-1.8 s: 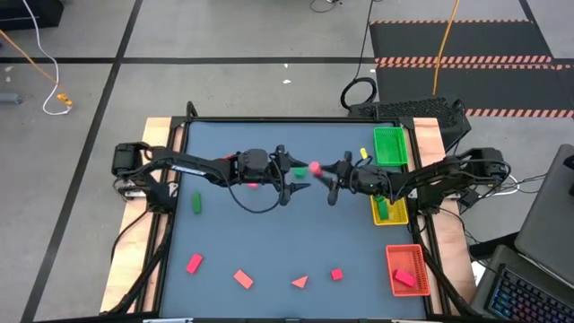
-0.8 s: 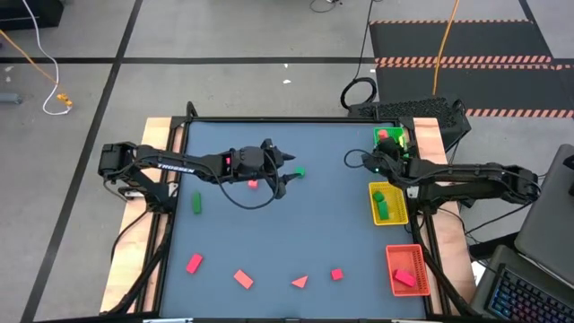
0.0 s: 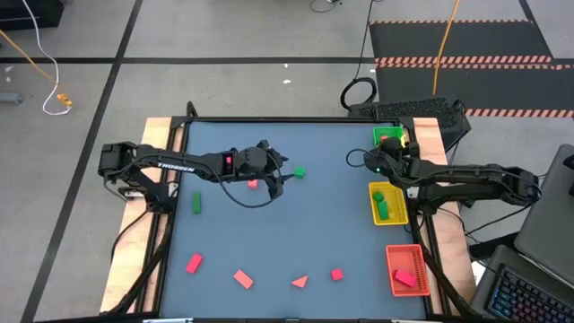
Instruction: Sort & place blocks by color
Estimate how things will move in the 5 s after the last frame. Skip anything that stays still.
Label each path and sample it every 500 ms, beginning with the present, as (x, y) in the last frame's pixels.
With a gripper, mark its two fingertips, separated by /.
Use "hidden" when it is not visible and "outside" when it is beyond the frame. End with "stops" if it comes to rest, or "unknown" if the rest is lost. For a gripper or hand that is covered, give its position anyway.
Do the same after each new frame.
red cube block: (253, 183) hidden hidden (249, 187) (250, 188) hidden (278, 177) (300, 171) (303, 166) stops
robot's left gripper: (287, 160)/(292, 175) (250, 161)/(260, 172) (245, 170)/(256, 179) (248, 175)/(258, 184) (244, 181)/(255, 190) (247, 180)/(253, 186) (280, 174)/(282, 180) (298, 167)/(300, 175) (304, 161)/(305, 169) (301, 162)/(302, 169) (301, 165)/(301, 172)
robot's right gripper: (377, 141)/(394, 138) (334, 147)/(344, 137) (329, 145)/(339, 134) (330, 143)/(340, 133) (330, 142)/(340, 132) (330, 142)/(340, 132) (327, 151)/(334, 138) (324, 164)/(328, 154) (318, 163)/(321, 152) (303, 172)/(304, 161) (292, 171)/(295, 160)

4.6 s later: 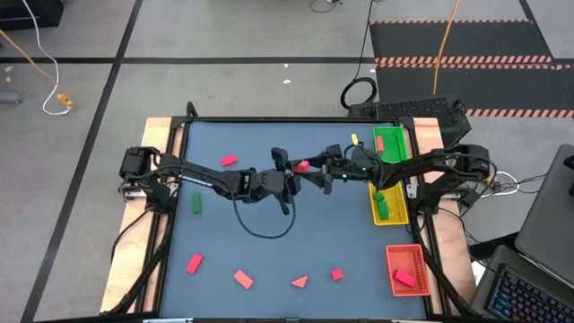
red cube block: (301, 167) (300, 166) (300, 165) (299, 163) (327, 153) (354, 143) (374, 138) (359, 149) (345, 160) stops
robot's left gripper: (301, 162)/(302, 169) (301, 165)/(301, 173) (297, 163)/(298, 171) (290, 158)/(292, 166) (286, 151)/(292, 167) (288, 152)/(295, 169) (288, 154)/(295, 171) (288, 154)/(295, 171) (295, 155)/(302, 173) (295, 158)/(301, 175) (288, 157)/(293, 175)
robot's right gripper: (299, 173)/(300, 162) (293, 170)/(295, 161) (294, 168)/(295, 163) (298, 167)/(299, 161) (323, 151)/(327, 146) (365, 138)/(372, 135) (372, 136)/(381, 134) (368, 137)/(379, 135) (337, 156)/(344, 149) (341, 159)/(343, 148) (345, 165)/(345, 154)

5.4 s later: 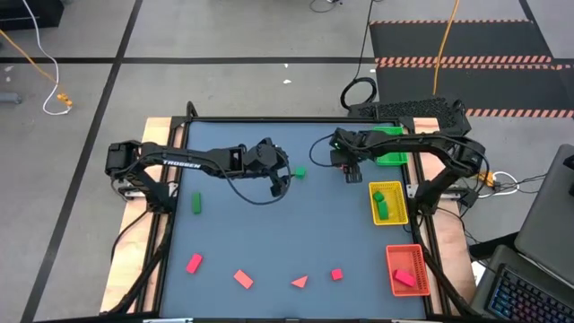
red cylinder block: hidden hidden hidden hidden hidden hidden hidden (379, 142) hidden (392, 143) (388, 143)
red cube block: (344, 163) (344, 162) (344, 160) (343, 159) hidden hidden hidden (388, 146) (394, 154) stops
robot's left gripper: (288, 157)/(293, 175) (286, 158)/(292, 175) (286, 159)/(291, 177) (285, 160)/(291, 177) (285, 159)/(291, 177) (285, 160)/(291, 177) (285, 160)/(291, 177) (285, 162)/(290, 179) (265, 163)/(272, 179) (264, 177)/(271, 194) (238, 192)/(248, 207)
robot's right gripper: (343, 166)/(343, 155) (347, 162)/(346, 155) (347, 154)/(347, 153) (342, 163)/(344, 149) (346, 165)/(347, 159) (358, 148)/(360, 142) (392, 143)/(398, 139) (384, 145)/(401, 133) (337, 165)/(346, 153) (324, 188)/(324, 171) (327, 202)/(325, 183)

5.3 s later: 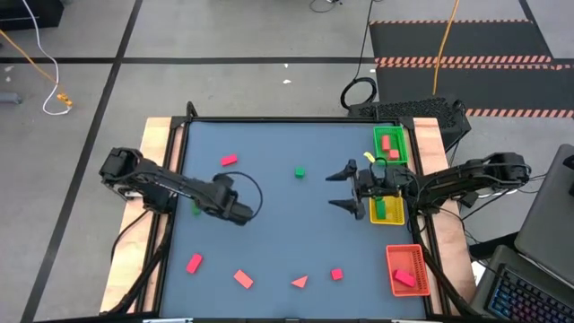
robot's left gripper: (205, 190)/(221, 199) (199, 203)/(213, 209) (191, 201)/(203, 204) (194, 202)/(205, 205) (193, 201)/(204, 203) (193, 201)/(204, 205) (191, 203)/(197, 213) (205, 206)/(212, 215) (229, 209)/(234, 218) (196, 201)/(206, 208) (199, 203)/(208, 210)

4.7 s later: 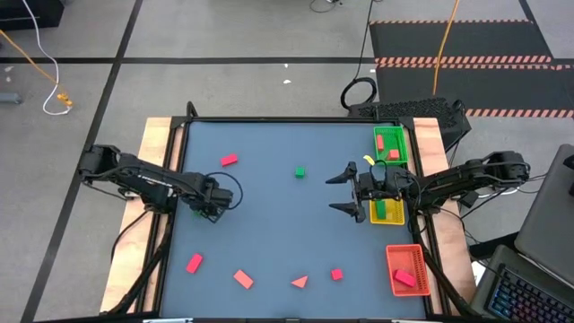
long green block: (198, 206) hidden (264, 189) (286, 181) (290, 182) (293, 184) (295, 187) (294, 188) (291, 188) (292, 190) (320, 185)
robot's left gripper: (196, 203)/(205, 210) (207, 204)/(212, 209) (267, 189)/(269, 193) (285, 175)/(285, 180) (292, 186)/(292, 191) (295, 189)/(295, 196) (294, 187)/(295, 194) (294, 187)/(295, 194) (294, 187)/(294, 194) (293, 186)/(293, 197) (284, 182)/(285, 193)
robot's right gripper: (328, 204)/(325, 182) (328, 202)/(326, 180) (328, 193)/(327, 173) (311, 195)/(312, 175) (296, 194)/(298, 173) (295, 194)/(297, 173) (295, 193)/(295, 178) (295, 194)/(295, 183) (290, 193)/(290, 187) (289, 196)/(289, 189) (312, 191)/(313, 185)

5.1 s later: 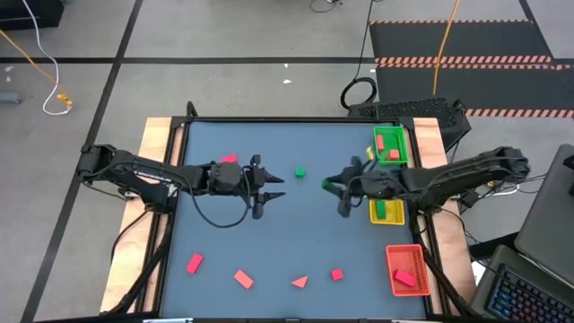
long green block: (326, 184) hidden hidden hidden (385, 218) stops
green cube block: (300, 172) (300, 172) (300, 172) (300, 172) (300, 172) (300, 172) (300, 172) (300, 172) (300, 172) (299, 174) (312, 179)
robot's left gripper: (284, 182)/(285, 193) (283, 177)/(285, 188) (282, 177)/(284, 188) (282, 177)/(284, 188) (273, 166)/(277, 175) stops
robot's right gripper: (323, 187)/(325, 181) (362, 184)/(366, 181) (379, 188)/(384, 185) (377, 194)/(388, 187) (342, 190)/(350, 179) (311, 180)/(317, 170) (303, 177)/(308, 164) (298, 175)/(305, 160) (294, 177)/(301, 163) (294, 177)/(297, 170) (301, 183)/(303, 177)

